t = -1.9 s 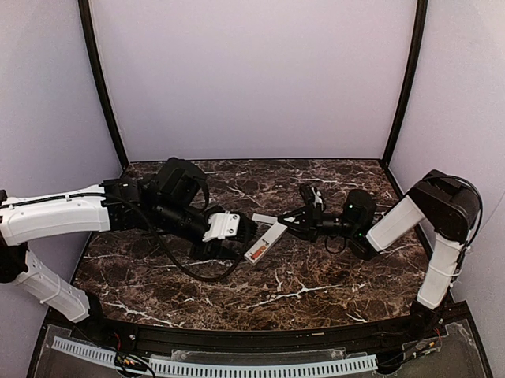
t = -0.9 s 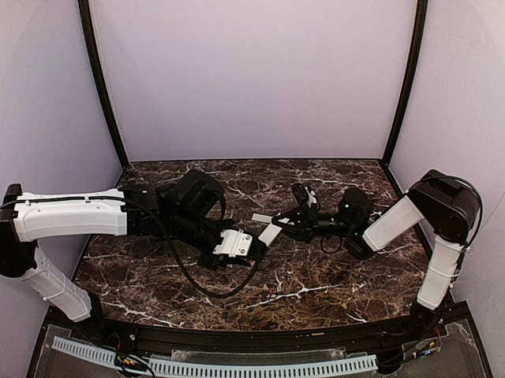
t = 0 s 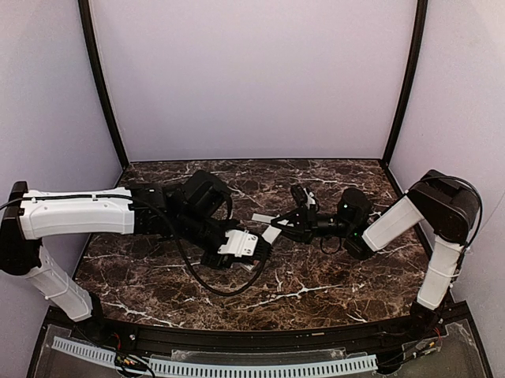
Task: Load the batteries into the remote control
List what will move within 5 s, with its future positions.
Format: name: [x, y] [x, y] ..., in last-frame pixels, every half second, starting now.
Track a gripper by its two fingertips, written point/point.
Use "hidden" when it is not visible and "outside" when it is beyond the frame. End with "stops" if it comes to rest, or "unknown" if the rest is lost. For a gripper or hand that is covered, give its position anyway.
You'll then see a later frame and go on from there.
white remote control: [264, 243] [264, 243] [266, 242] [290, 223] [302, 229] [307, 232] [308, 232] [308, 232] [308, 234] [304, 235] [292, 242]
orange battery: hidden hidden [261, 295] [261, 300] [261, 300] [261, 300] hidden hidden [258, 302] [274, 262] [275, 255]
robot's left gripper: [253, 260]/[252, 263] [254, 254]/[252, 261] [253, 245]/[251, 255] [250, 262]/[244, 285] [259, 283]/[248, 306] [264, 295]/[251, 313] [267, 297]/[259, 309] [260, 301]/[258, 305] [252, 299]/[251, 302] [267, 262]/[267, 266] [267, 258]/[268, 260]
robot's right gripper: [271, 223]/[271, 227] [270, 223]/[270, 227] [273, 220]/[272, 224] [302, 204]/[302, 207] [315, 208]/[316, 212] [320, 211]/[320, 215] [320, 212]/[320, 216] [320, 213]/[320, 216] [320, 214]/[320, 217] [317, 213]/[318, 217] [301, 222]/[301, 226]

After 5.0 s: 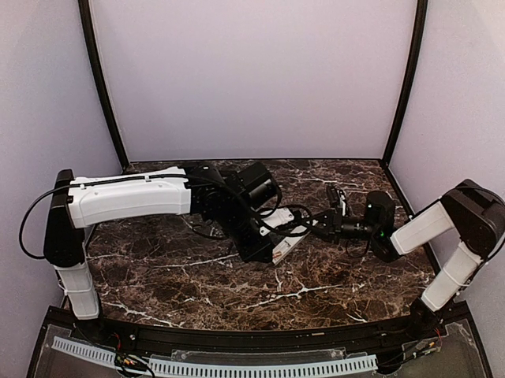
white remote control: [293, 242] [285, 244] [279, 245] [276, 246] [276, 246] [276, 245] [275, 244] [274, 246] [272, 251] [269, 254] [266, 257]
orange battery: [275, 255] [270, 255] [267, 254] [267, 254] [266, 254] [265, 254] [264, 253] [264, 256] [263, 262] hidden hidden
robot's left gripper: [268, 257]/[269, 260] [260, 257]/[262, 259] [260, 258]/[262, 260] [261, 258]/[263, 260] [261, 256]/[265, 260] [260, 252]/[267, 259] [260, 248]/[268, 257] [258, 231]/[267, 240] [234, 214]/[238, 245] [252, 263]/[248, 276] [253, 274]/[249, 284]
robot's right gripper: [302, 222]/[302, 225] [291, 224]/[291, 227] [289, 225]/[290, 228] [287, 227]/[288, 230] [287, 226]/[288, 229] [287, 225]/[288, 228] [287, 224]/[288, 227] [287, 226]/[287, 229] [286, 230]/[286, 234] [279, 233]/[278, 237] [275, 236]/[275, 240]

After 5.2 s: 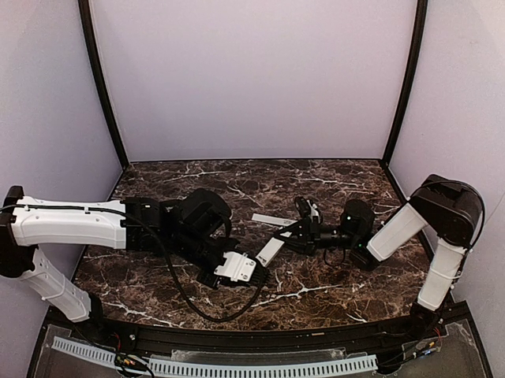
robot's left gripper: [253, 276]/[249, 286] [253, 277]/[250, 285] [254, 270]/[250, 280] [253, 270]/[249, 279] [250, 273]/[247, 281] [250, 275]/[247, 282] [251, 275]/[247, 282] [253, 273]/[250, 281] [254, 269]/[248, 282] [250, 259]/[245, 280] [252, 261]/[247, 287]

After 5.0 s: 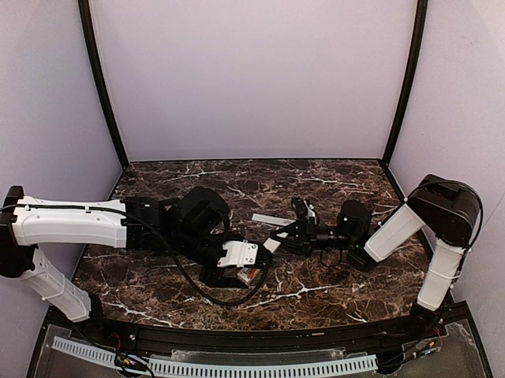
white remote control: [262, 260] [262, 260] [262, 260] [262, 260] [262, 260] [262, 260] [262, 260] [261, 261] [261, 262] [264, 260] [272, 255]
orange battery: [252, 272] [252, 272] [252, 272] [251, 272] [251, 272] hidden hidden hidden hidden hidden [266, 265]
robot's left gripper: [253, 261]/[247, 288] [254, 261]/[248, 289] [255, 263]/[249, 290] [254, 260]/[247, 286] [252, 266]/[247, 280] [252, 271]/[248, 281] [251, 273]/[248, 280] [251, 274]/[249, 280] [252, 277]/[250, 281] [255, 278]/[254, 281] [261, 238]/[259, 260]
robot's right gripper: [271, 236]/[271, 240] [271, 235]/[271, 239] [271, 235]/[271, 239] [271, 236]/[271, 240] [271, 236]/[271, 240] [271, 236]/[271, 240] [271, 237]/[270, 241] [270, 239]/[270, 243] [270, 240]/[270, 244] [269, 240]/[269, 244] [281, 233]/[281, 237]

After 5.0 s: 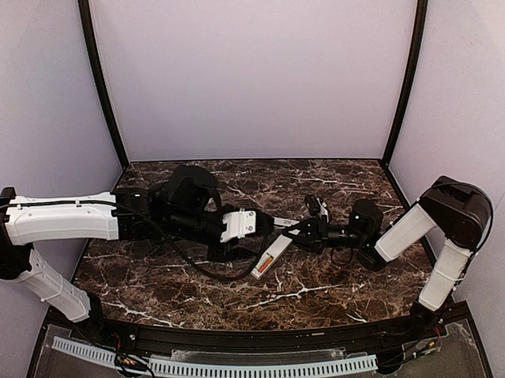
white remote control: [273, 254] [288, 240] [293, 244] [295, 246] [296, 247] [294, 246] [289, 246] [286, 244] stops
orange battery: [266, 265] [280, 250] [288, 254] [290, 257] [290, 257] [288, 256] [284, 256] [280, 254] stops
robot's left gripper: [259, 231]/[259, 255] [222, 209]/[234, 221] [220, 233]/[231, 239] [221, 240]/[231, 246] [226, 243]/[232, 248] [230, 240]/[232, 242] [268, 223]/[269, 226] [278, 239]/[279, 242] stops
robot's right gripper: [283, 232]/[283, 235] [302, 218]/[302, 220] [305, 221]/[306, 222] [305, 224]/[307, 225] [305, 224]/[307, 225] [305, 223]/[306, 224] [298, 223]/[300, 224] [295, 220]/[296, 222] stops

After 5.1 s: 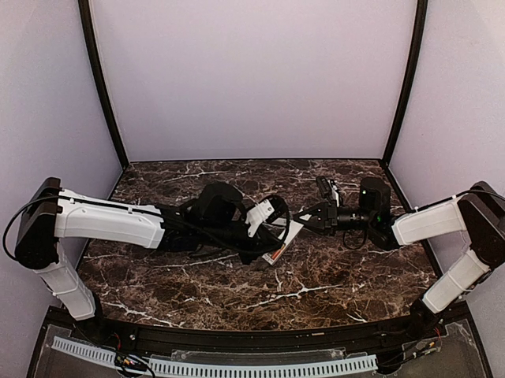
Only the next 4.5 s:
white remote control: [284, 242] [284, 242] [284, 242] [281, 248] [273, 259] [268, 268] [266, 270] stops
orange battery: [278, 252] [278, 252] [278, 253] [276, 259] [270, 272] [264, 281] [263, 283] stops
dark purple battery: hidden hidden [275, 251] [272, 257] [266, 270] [261, 279] [259, 281] stops
robot's left gripper: [278, 242]/[279, 244] [274, 237]/[281, 248] [268, 224]/[282, 245] [260, 222]/[264, 243] [262, 254]/[258, 269] [264, 267]/[259, 280] [266, 269]/[262, 282] [266, 271]/[261, 283] [264, 272]/[261, 281] [264, 276]/[262, 282]
robot's right gripper: [294, 218]/[295, 221] [294, 218]/[295, 220] [294, 219]/[295, 221] [291, 221]/[292, 223] [276, 239]/[277, 241] [270, 245]/[271, 247] stops

